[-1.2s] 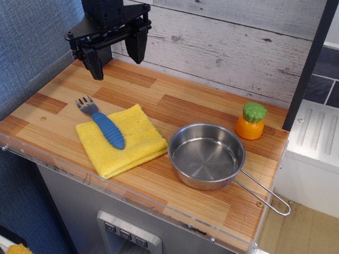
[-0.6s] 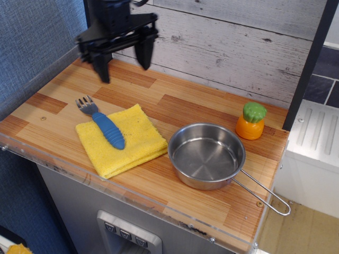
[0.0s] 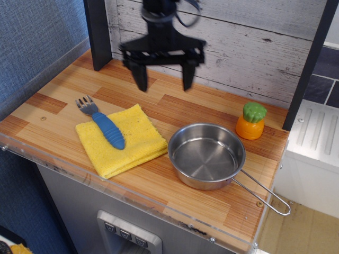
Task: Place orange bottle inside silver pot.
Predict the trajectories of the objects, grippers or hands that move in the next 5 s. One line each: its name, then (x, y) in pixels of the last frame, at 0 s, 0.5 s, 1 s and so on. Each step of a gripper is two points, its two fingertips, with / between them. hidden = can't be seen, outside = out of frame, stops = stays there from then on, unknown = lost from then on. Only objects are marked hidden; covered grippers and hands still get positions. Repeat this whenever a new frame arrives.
orange bottle with green top: (251, 122) (251, 122) (251, 122) (251, 122) (249, 121) (246, 119) (242, 92) (223, 109) (205, 132) (205, 140) (205, 149)
black robot gripper: (144, 91)/(186, 91) (180, 108)/(221, 114) (202, 113)/(242, 123) (224, 119)/(263, 132) (230, 121)/(263, 133) (230, 121)/(258, 131) (225, 95)/(254, 104) (205, 111)/(234, 123) (186, 132)/(216, 146) (184, 141)/(217, 156) (182, 150)/(218, 166)

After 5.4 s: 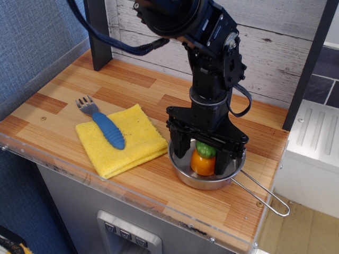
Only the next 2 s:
black robot gripper: (180, 158)/(219, 174) (185, 145)/(225, 163) (192, 106)/(235, 125) (192, 101)/(236, 120) (192, 101)/(236, 120)

